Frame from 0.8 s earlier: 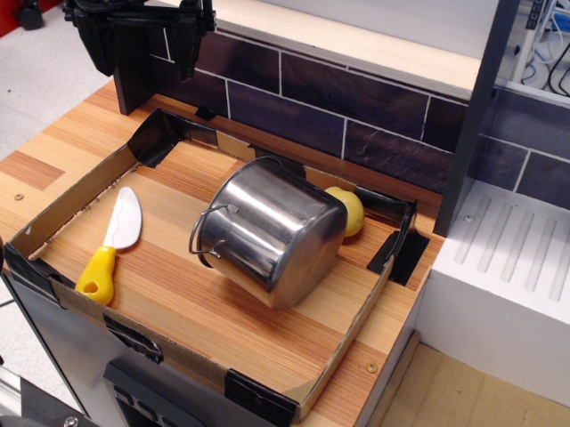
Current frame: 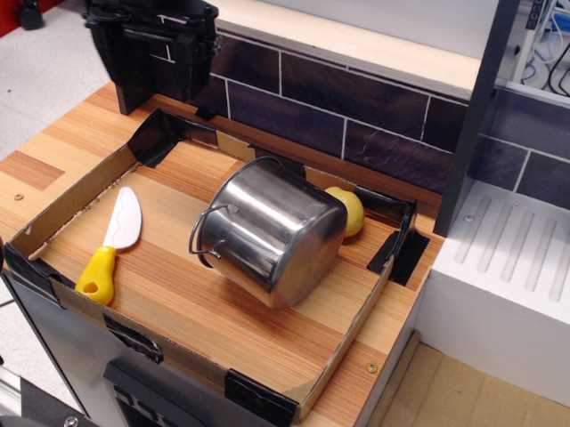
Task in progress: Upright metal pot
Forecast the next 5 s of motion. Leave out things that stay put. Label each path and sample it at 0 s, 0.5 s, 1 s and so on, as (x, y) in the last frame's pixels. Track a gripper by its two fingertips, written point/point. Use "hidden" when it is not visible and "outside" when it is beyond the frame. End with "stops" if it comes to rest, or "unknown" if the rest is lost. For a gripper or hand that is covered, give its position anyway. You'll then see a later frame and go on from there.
metal pot: (271, 232) (271, 232) (271, 232) (274, 233) (279, 235) (284, 236) (296, 243) (258, 243) (224, 239) (216, 241) (218, 241)
yellow toy potato: (340, 212) (340, 212) (340, 212) (340, 212) (340, 212) (340, 212) (354, 217) (363, 219) stops
black robot gripper: (124, 87)/(190, 100) (153, 114)/(206, 132) (183, 141)/(223, 163) (201, 166)/(233, 190) (211, 190)/(239, 213) (221, 214)/(245, 236) (232, 241)/(241, 251) (212, 243)/(209, 255) (205, 236)/(200, 251) (205, 242)/(201, 273) (211, 222)/(231, 266)

